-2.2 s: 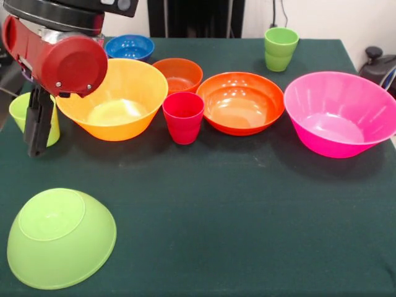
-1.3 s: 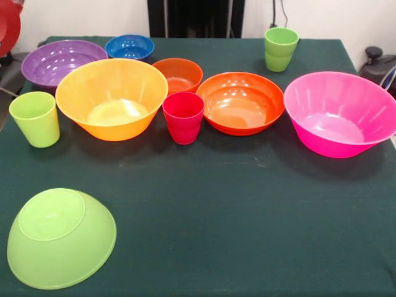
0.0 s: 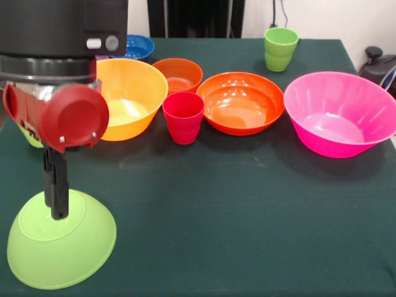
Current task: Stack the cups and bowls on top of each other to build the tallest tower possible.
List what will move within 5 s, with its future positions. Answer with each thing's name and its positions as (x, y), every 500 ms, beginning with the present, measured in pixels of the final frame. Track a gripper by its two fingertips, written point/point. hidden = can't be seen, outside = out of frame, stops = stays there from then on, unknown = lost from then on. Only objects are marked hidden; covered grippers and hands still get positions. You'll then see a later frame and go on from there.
gripper: (56, 207)/(56, 207) (58, 220)/(52, 215) (64, 231)/(48, 215) (71, 238)/(55, 222) (87, 245)/(70, 230) (88, 252)/(72, 236) (77, 260)/(61, 243) (74, 259)/(58, 242) (82, 238)/(66, 222) (82, 222)/(65, 207) (78, 222)/(61, 207)

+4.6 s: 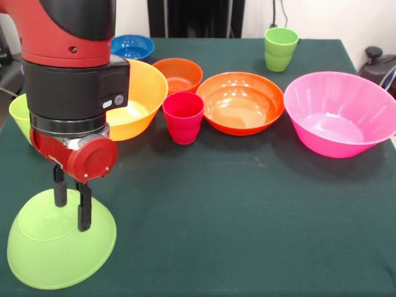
light green bowl: (61, 239) (59, 241) (57, 244) (54, 248) (47, 248) (40, 250) (38, 252) (39, 245) (40, 241) stops
gripper: (81, 222)/(63, 207) (79, 223)/(63, 208) (73, 232)/(55, 217) (68, 236)/(51, 220) (61, 238)/(51, 229) (49, 243)/(49, 243) (46, 244)/(46, 244) (49, 238)/(49, 238) (58, 221)/(58, 221) (62, 214)/(62, 214) (61, 213)/(61, 213)

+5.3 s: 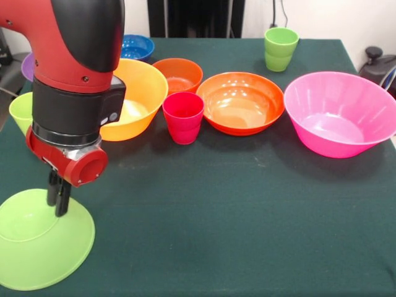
light green bowl: (38, 239) (38, 239) (34, 240) (27, 240) (9, 237) (5, 237) (4, 240) (5, 243) (13, 250) (32, 260) (45, 266)
gripper: (59, 210)/(54, 205) (58, 212)/(41, 196) (42, 209)/(27, 193) (20, 208)/(6, 192) outside outside outside outside (11, 220)/(2, 204) (37, 226)/(30, 210) (66, 228)/(60, 213)

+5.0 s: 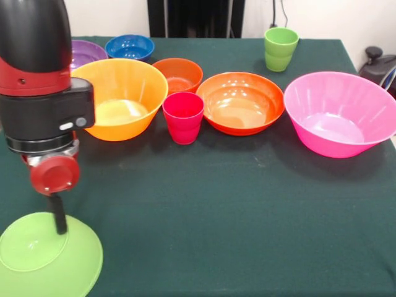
gripper: (59, 228)/(53, 212) (94, 233)/(87, 217) (174, 216)/(162, 202) (161, 161)/(149, 147) (36, 148)/(28, 131) outside outside outside outside outside outside

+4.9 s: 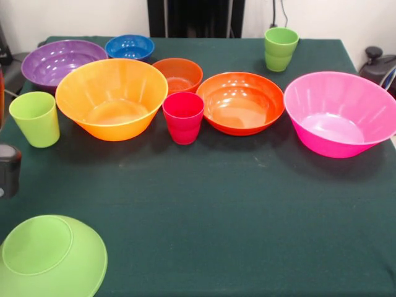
light green bowl: (49, 269) (49, 269) (49, 269) (52, 270) (59, 269) (77, 261) (109, 249) (126, 244) (142, 234) (162, 210) (173, 189)
gripper: outside outside outside outside outside outside/(14, 289) outside/(56, 280) outside/(69, 281) (94, 296)/(91, 278) (136, 278)/(131, 260) (171, 254)/(163, 237)

